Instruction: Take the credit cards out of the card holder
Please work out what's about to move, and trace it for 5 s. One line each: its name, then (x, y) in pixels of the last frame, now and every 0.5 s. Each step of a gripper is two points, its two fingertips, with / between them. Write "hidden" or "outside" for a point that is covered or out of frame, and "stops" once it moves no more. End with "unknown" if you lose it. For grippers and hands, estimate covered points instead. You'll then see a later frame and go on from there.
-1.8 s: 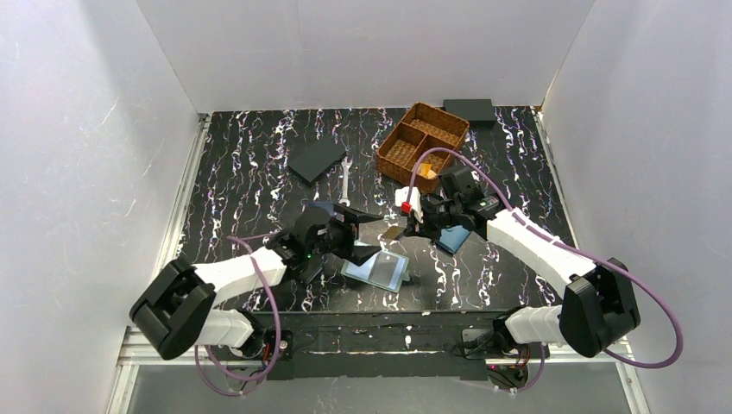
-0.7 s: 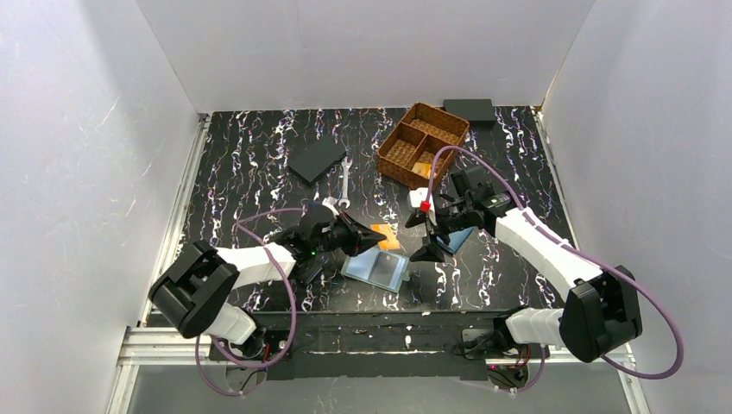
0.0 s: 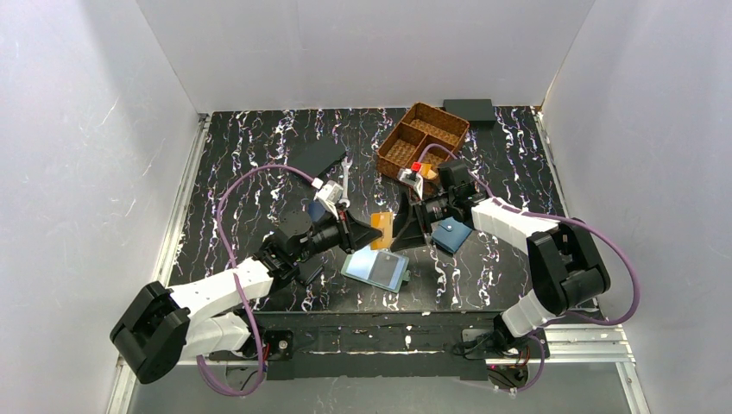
orange credit card: (382, 230) (385, 232) (411, 187) (431, 153) (427, 161) (425, 166) stops
robot's left gripper: (381, 231)/(381, 231) (383, 233)/(385, 234) (344, 235)/(362, 244) (333, 249)/(348, 255) (333, 252)/(348, 257) (333, 252)/(348, 258) (346, 264)/(364, 262) (363, 268)/(387, 271) (365, 267)/(394, 274) (370, 271)/(392, 277) (370, 272)/(388, 277)
robot's right gripper: (390, 247)/(386, 236) (388, 242)/(388, 242) (414, 212)/(414, 212) (432, 161)/(432, 161) (423, 168)/(424, 168) (438, 162)/(444, 161) (427, 206)/(431, 196) (426, 231)/(427, 221) stops

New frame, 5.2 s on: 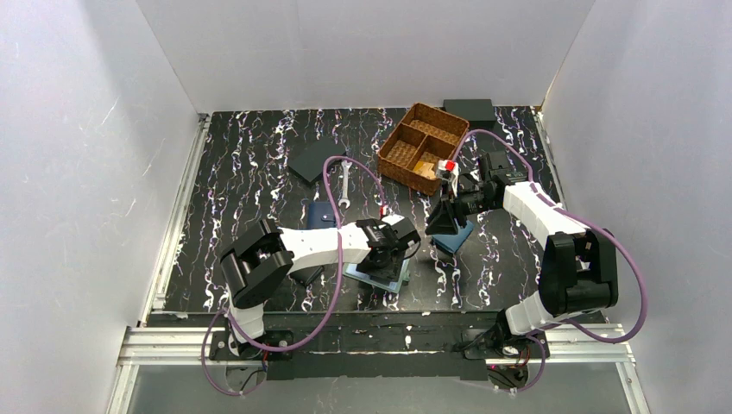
robot's left gripper: (370, 272)/(388, 277) (369, 275)/(390, 281) (373, 273)/(390, 278) (367, 272)/(383, 274) (373, 273)/(381, 272) (372, 272)/(375, 271) (369, 272)/(372, 271) (370, 272)/(383, 268) (365, 271)/(392, 265) (361, 274)/(386, 267) (360, 279)/(376, 273)
robot's right gripper: (425, 231)/(426, 222) (423, 234)/(424, 225) (422, 235)/(423, 226) (407, 243)/(407, 236) (389, 246)/(391, 244) (387, 250)/(393, 248) (385, 253)/(390, 253) (379, 254)/(382, 255) (370, 253)/(372, 254) (368, 259)/(369, 259) (364, 266)/(365, 266)

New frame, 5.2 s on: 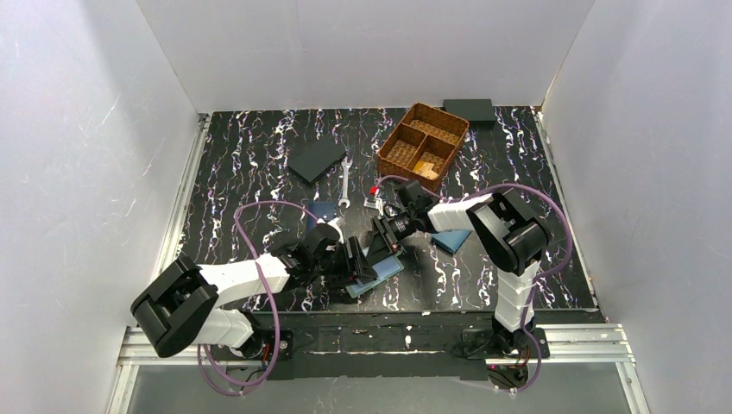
black credit card: (368, 273) (365, 270) (367, 268) (369, 263) (370, 254) (374, 254) (376, 253) (376, 253) (382, 253) (395, 252) (396, 252)
light green card holder: (372, 273) (374, 269) (379, 268) (378, 262) (373, 252) (377, 253) (379, 251) (380, 251) (386, 252) (397, 252) (399, 252)
robot's left gripper: (360, 279)/(374, 274) (352, 274)/(359, 270) (358, 268)/(359, 268) (365, 268)/(365, 268) (364, 254)/(364, 254) (366, 258)/(366, 258) (373, 253)/(373, 253) (370, 252)/(370, 252) (362, 251)/(364, 251) (357, 261)/(359, 261) (377, 252)/(381, 252)
robot's right gripper: (364, 264)/(366, 264) (373, 263)/(375, 262) (378, 262)/(380, 259) (381, 261)/(383, 257) (383, 262)/(384, 255) (386, 254)/(385, 247) (384, 251)/(381, 246) (382, 247)/(382, 246) (383, 246)/(383, 246) (396, 248)/(396, 248) (402, 246)/(402, 246)

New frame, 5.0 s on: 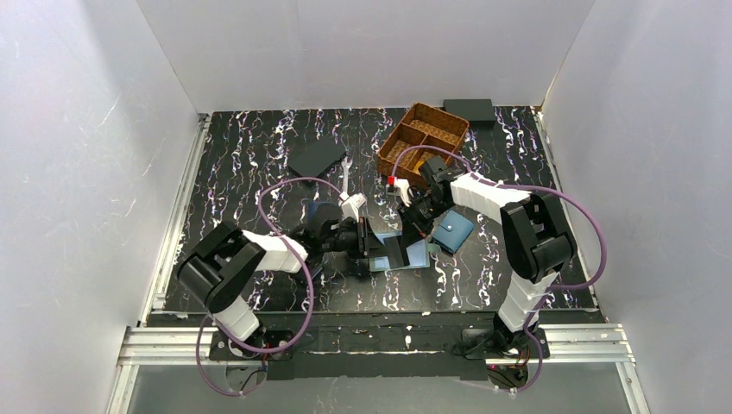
black credit card: (396, 252) (402, 247) (412, 238) (427, 194) (444, 137) (449, 113) (450, 128) (448, 137) stops
robot's left gripper: (388, 252)/(390, 252) (384, 255)/(384, 254) (378, 251)/(380, 251) (348, 227)/(366, 228) (311, 240)/(335, 240) (303, 253)/(327, 251) (307, 256)/(331, 253) (317, 256)/(339, 254) (325, 263)/(345, 259) (322, 247)/(344, 246) (313, 250)/(336, 248)
robot's right gripper: (402, 246)/(402, 246) (406, 244)/(406, 244) (421, 231)/(421, 231) (441, 193)/(441, 193) (453, 126)/(453, 126) (454, 111)/(454, 111) (443, 120)/(452, 122) (463, 117)/(479, 116) (450, 169)/(469, 156) (479, 180)/(509, 166) (484, 177)/(516, 168)

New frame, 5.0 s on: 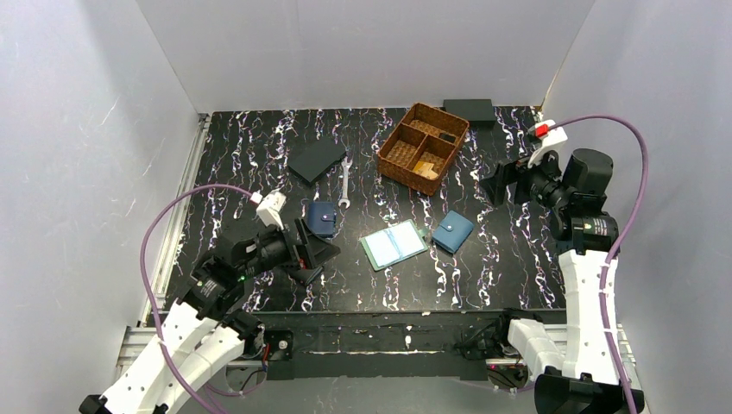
robot's left gripper: (317, 249)/(339, 248) (302, 247)/(325, 248) (292, 252)/(316, 256) (297, 258)/(319, 260) (302, 256)/(324, 259) (298, 246)/(322, 246) (296, 223)/(324, 221) (289, 217)/(321, 217) stops
robot's right gripper: (482, 180)/(513, 169) (489, 173)/(521, 169) (497, 165)/(528, 164) (505, 169)/(537, 170) (508, 168)/(540, 171) (513, 164)/(546, 169) (511, 160)/(540, 167) (519, 151)/(552, 157) (526, 139)/(560, 145) stops

